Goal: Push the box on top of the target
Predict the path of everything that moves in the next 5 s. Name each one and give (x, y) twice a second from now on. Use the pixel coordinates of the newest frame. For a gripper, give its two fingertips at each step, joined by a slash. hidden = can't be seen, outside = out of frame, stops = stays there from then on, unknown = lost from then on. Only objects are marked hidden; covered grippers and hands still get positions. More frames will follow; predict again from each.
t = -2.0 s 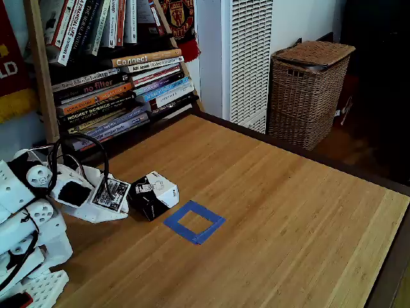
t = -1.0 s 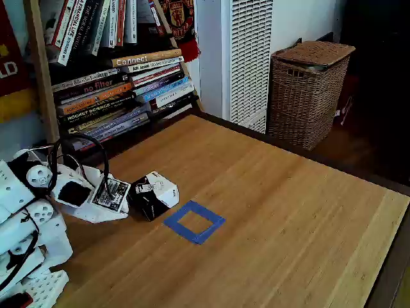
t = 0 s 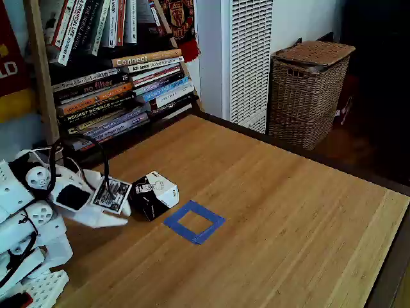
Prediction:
black and white box: (152, 196) (152, 196) (152, 196) (152, 196) (153, 196) (159, 197) (168, 201) (180, 206) (189, 210) (194, 213) (195, 214)
gripper: (127, 225)/(129, 221) (125, 204)/(127, 200) (129, 177)/(131, 174) (120, 178)/(122, 175) (128, 186)/(130, 183) (146, 186)/(148, 183) (157, 188)/(159, 185) (173, 195)/(175, 192) (181, 196)/(183, 193) (186, 200)/(188, 197) (187, 195)/(189, 193)

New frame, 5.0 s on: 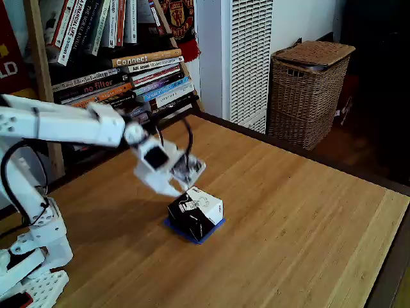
gripper: (187, 195)/(189, 193) (150, 190)/(152, 186) (130, 199)/(132, 196) (121, 208)/(122, 204) (122, 214)/(123, 211) (128, 216)/(129, 212) (125, 229)/(126, 225) (126, 234)/(127, 230) (132, 232)/(133, 228) (127, 236)/(127, 233) (125, 238)/(125, 235)

